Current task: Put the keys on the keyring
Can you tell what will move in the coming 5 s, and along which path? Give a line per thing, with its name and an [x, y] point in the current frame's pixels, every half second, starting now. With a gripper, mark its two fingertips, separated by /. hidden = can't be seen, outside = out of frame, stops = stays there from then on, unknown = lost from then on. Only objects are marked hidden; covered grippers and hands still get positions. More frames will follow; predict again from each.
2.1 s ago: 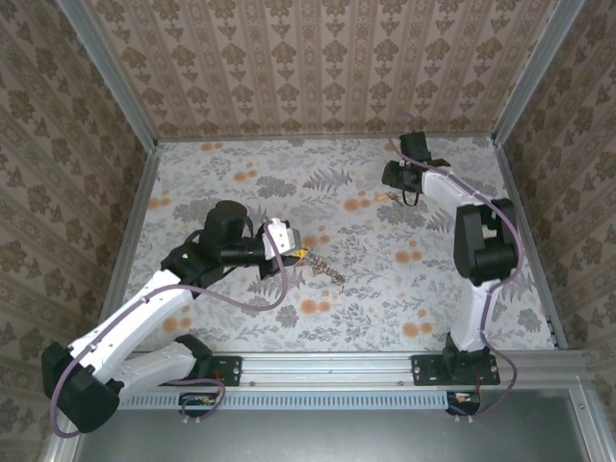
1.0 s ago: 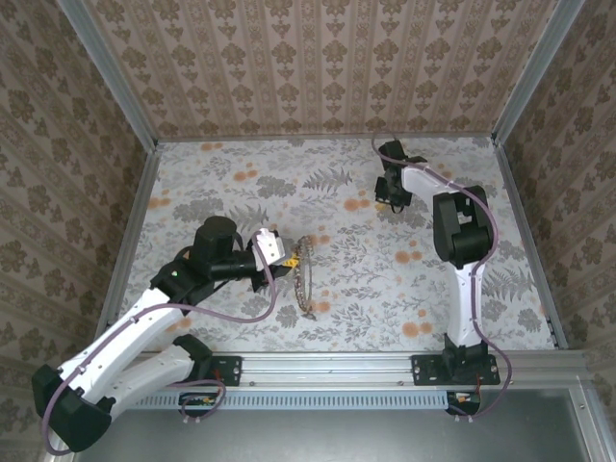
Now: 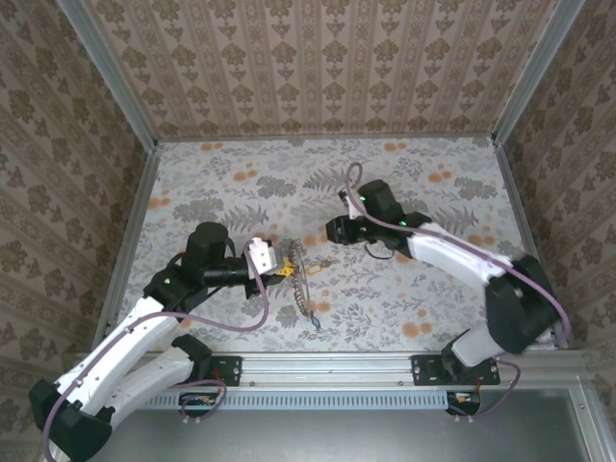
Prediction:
large metal keyring with small rings: [300, 278] [312, 286] [321, 286] [325, 286] [328, 285] [343, 274] [364, 257] [369, 250] [374, 243] [378, 239] [379, 239]
robot's left gripper: [291, 269]/[291, 269] [305, 280]/[305, 280] [314, 276]/[314, 276] [318, 276]/[318, 277] [320, 267]/[320, 279] [310, 254]/[313, 285] [307, 231]/[318, 243] [312, 259]/[324, 264] [316, 264]/[326, 267] stops
robot's right gripper: [325, 232]/[332, 230] [332, 275]/[331, 261] [326, 289]/[324, 275] [322, 279]/[322, 268] [323, 274]/[323, 272] [342, 280]/[342, 279] [384, 230]/[385, 229] [388, 227]/[388, 226] stops

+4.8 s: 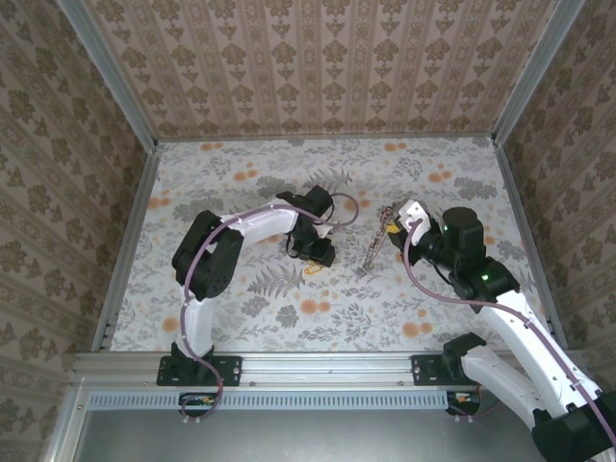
large metal keyring with small rings: [379, 238] [379, 241] [378, 243] [378, 243] [376, 242] [375, 246] [372, 253] stops
key with yellow tag: [318, 268] [318, 268] [318, 268] [319, 268] [321, 269] [327, 259] [322, 251] [307, 260] [303, 268] [299, 275] [305, 275]
robot's left gripper: [319, 264]/[328, 266] [317, 264]/[326, 267] [318, 264]/[324, 266] [315, 265]/[322, 267] [319, 267]/[319, 267] [323, 264]/[323, 264] [326, 245]/[326, 245] [297, 255]/[297, 255] [283, 266]/[283, 266] [305, 266]/[305, 266] [314, 271]/[315, 272]
robot's right gripper: [388, 226]/[389, 226] [388, 226]/[389, 226] [388, 226]/[389, 226] [388, 226]/[389, 226] [388, 226]/[389, 226] [388, 227]/[389, 226] [377, 238]/[377, 237] [377, 240]/[378, 240] [379, 240]/[379, 239] stops

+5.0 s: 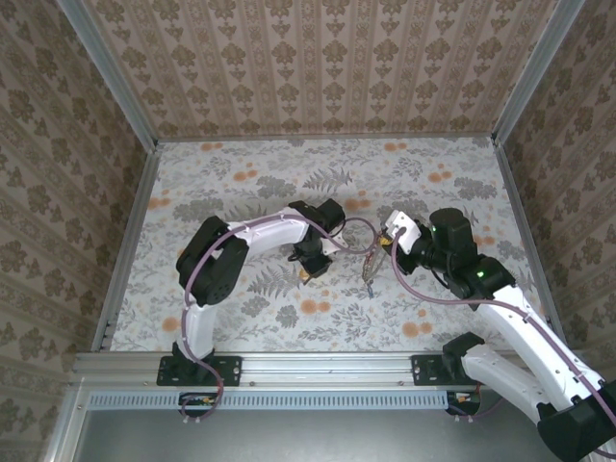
large metal keyring with small rings: [373, 256] [373, 255] [371, 254] [371, 256] [373, 256] [372, 256] [371, 255] [370, 254] [368, 255] [366, 257] [355, 269]
key with yellow tag: [305, 275] [306, 273] [306, 272] [306, 272] [306, 274] [305, 275] [305, 276] [305, 276] [309, 268] [317, 254] [326, 257]
robot's left gripper: [314, 269]/[317, 273] [314, 267]/[321, 276] [316, 263]/[323, 272] [317, 266]/[324, 274] [317, 268]/[321, 272] [316, 270]/[319, 274] [313, 270]/[317, 275] [312, 272]/[316, 276] [317, 274]/[317, 274] [317, 252]/[317, 252] [325, 243]/[325, 243]
robot's right gripper: [382, 239]/[383, 238] [382, 239]/[383, 238] [382, 238]/[383, 237] [382, 238]/[383, 237] [382, 238]/[383, 237] [382, 238]/[383, 237] [382, 238]/[383, 237] [382, 238]/[383, 237] [382, 238]/[383, 237] [379, 241]/[379, 240] [357, 261]/[357, 260]

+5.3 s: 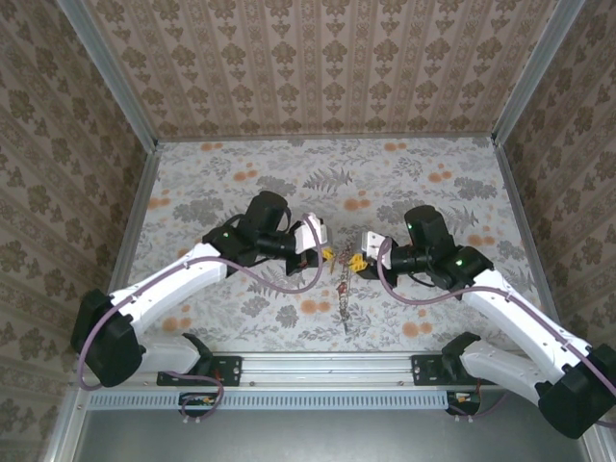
large metal keyring with small rings: [346, 279] [346, 284] [342, 282] [343, 277] [343, 274] [344, 271] [343, 273] [342, 274] [341, 276] [339, 277] [333, 280]
robot's left gripper: [331, 256]/[331, 256] [337, 264]/[337, 264] [338, 266]/[338, 266] [338, 264]/[338, 265] [339, 264]/[339, 264] [337, 257]/[337, 270] [335, 256]/[335, 274] [340, 257]/[340, 271] [339, 263]/[339, 268] [338, 263]/[338, 264] [333, 269]/[333, 269]

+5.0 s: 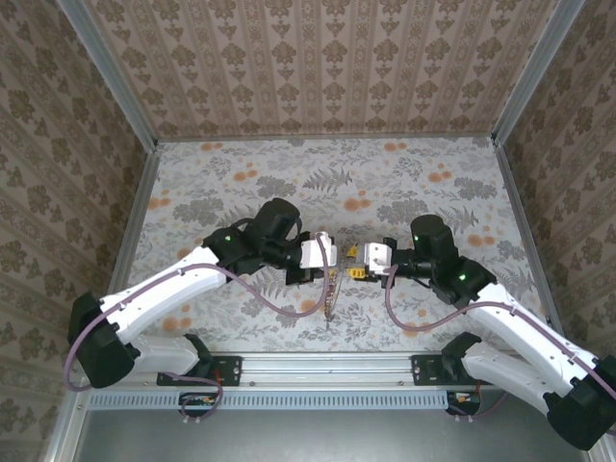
large metal keyring with small rings: [333, 280] [335, 284] [336, 286] [336, 284] [339, 281] [337, 283] [336, 277] [338, 270] [334, 271] [322, 275] [327, 273]
key with yellow tag: [332, 272] [332, 274] [333, 274] [333, 274] [335, 271] [334, 271] [333, 267] [335, 260] [333, 260] [324, 264] [328, 262]
robot's left gripper: [333, 269]/[333, 269] [331, 273]/[331, 273] [332, 272]/[332, 272] [333, 272]/[333, 272] [335, 270]/[334, 270] [334, 269]/[334, 270] [334, 260]/[334, 265] [335, 254]/[336, 260] [331, 257]/[331, 257] [322, 263]/[322, 263] [326, 264]/[326, 264]
robot's right gripper: [346, 269]/[347, 256] [340, 274]/[340, 263] [344, 280]/[344, 267] [340, 273]/[340, 265] [338, 269]/[338, 267] [338, 269]/[338, 268] [337, 261]/[337, 260] [338, 253]/[338, 252] [336, 259]/[337, 253] [337, 275]/[338, 259] [333, 268]/[335, 257]

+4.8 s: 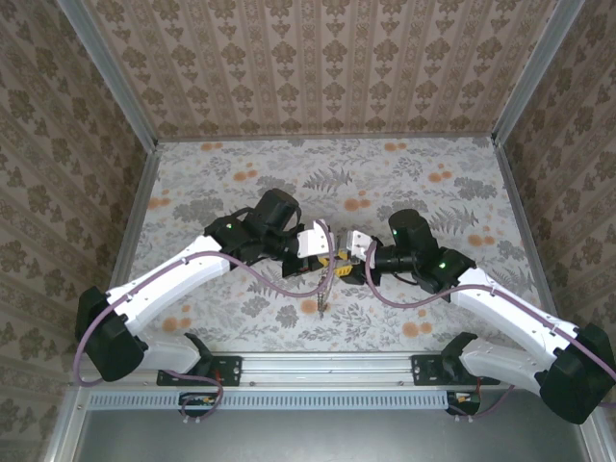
robot's right gripper: [333, 271]/[335, 258] [332, 263]/[332, 260] [326, 258]/[326, 257] [326, 252]/[326, 251] [331, 265]/[332, 251] [331, 273]/[331, 261] [326, 268]/[326, 265] [324, 263]/[325, 262] [327, 251]/[327, 250] [327, 265]/[329, 249] [323, 272]/[324, 264]

